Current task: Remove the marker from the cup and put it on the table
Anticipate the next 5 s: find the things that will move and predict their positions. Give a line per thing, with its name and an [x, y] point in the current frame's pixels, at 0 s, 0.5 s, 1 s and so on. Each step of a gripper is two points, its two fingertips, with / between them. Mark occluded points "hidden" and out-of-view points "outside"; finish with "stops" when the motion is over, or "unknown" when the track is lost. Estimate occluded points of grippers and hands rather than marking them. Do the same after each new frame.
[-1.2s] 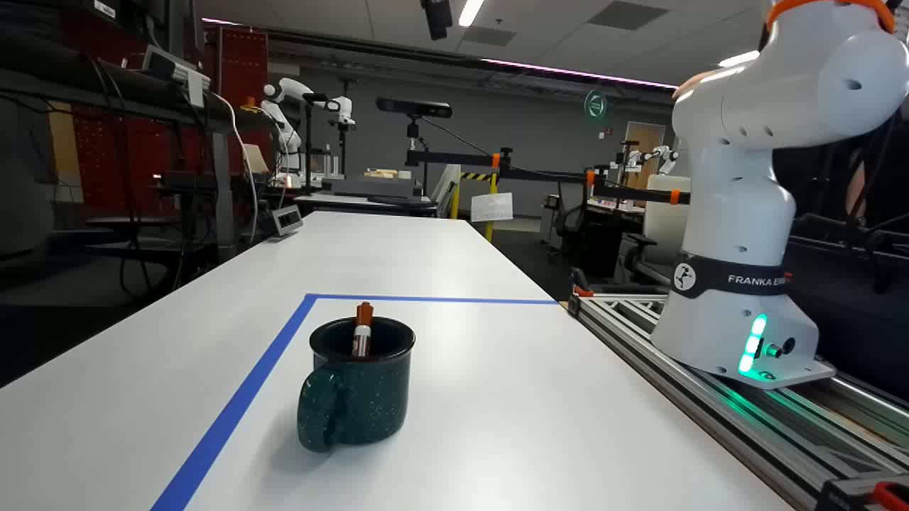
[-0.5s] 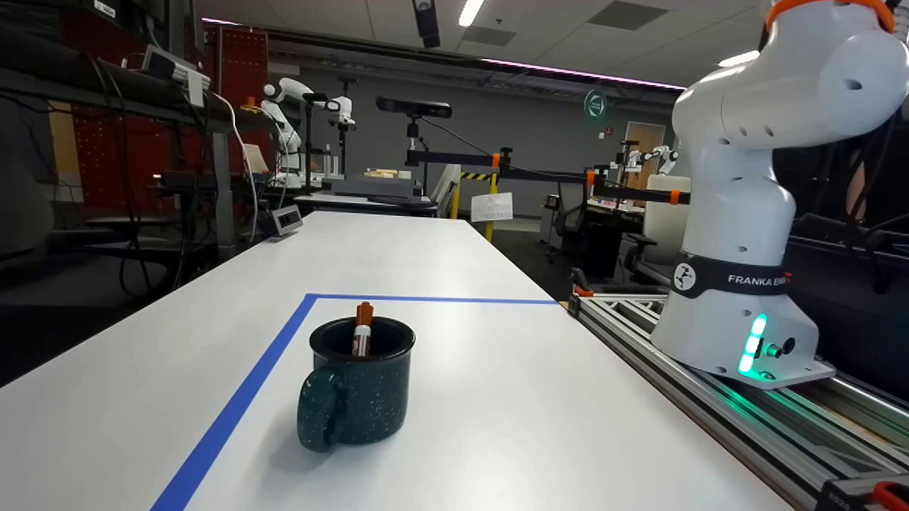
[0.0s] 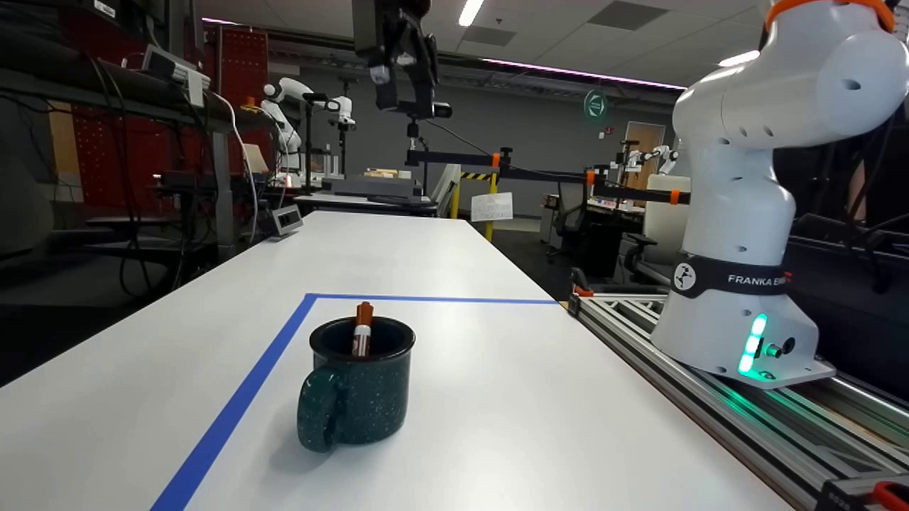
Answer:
brown-capped marker: [361, 353] [361, 353] [361, 353] [361, 353] [361, 353] [361, 353] [361, 353] [357, 354] [344, 347] [334, 297] [320, 217]
dark green speckled mug: [358, 382] [358, 382] [358, 382] [358, 382] [358, 382] [358, 382] [358, 382] [357, 382] [344, 381] [334, 380] [332, 380]
gripper: [425, 122]/[391, 113] [424, 182]/[371, 169] [417, 217]/[351, 194] [419, 254]/[344, 229] [416, 289]/[338, 263] [405, 311]/[336, 287] [381, 318]/[338, 304] [380, 328]/[342, 316] [368, 325]/[351, 320] [358, 273]/[342, 267] [343, 185]/[331, 177]

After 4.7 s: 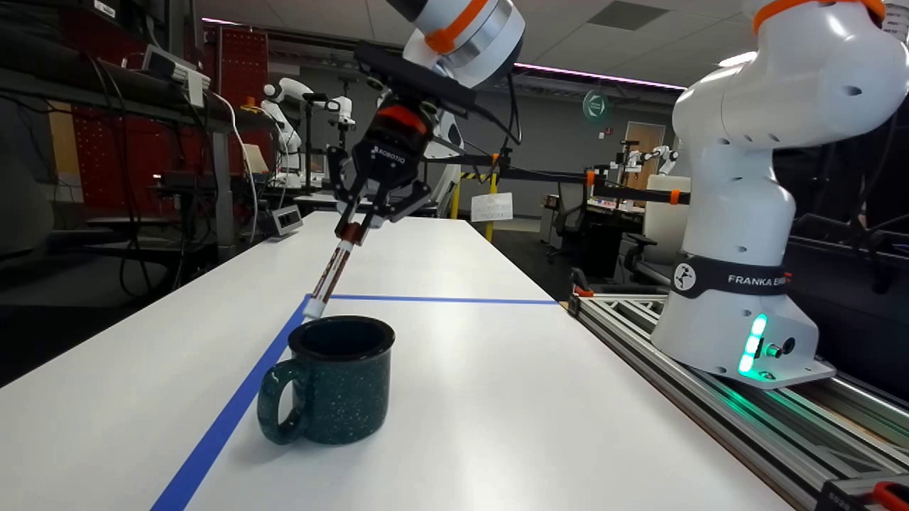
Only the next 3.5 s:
brown-capped marker: [332, 273] [317, 198] [334, 248] [351, 299] [360, 324] hidden hidden hidden
gripper: [358, 244]/[343, 238] [340, 180]/[329, 172] [349, 235]/[340, 228] [378, 302]/[369, 295] [384, 321]/[374, 314] [394, 326]/[361, 305] [397, 301]/[346, 271] [393, 260]/[335, 231]

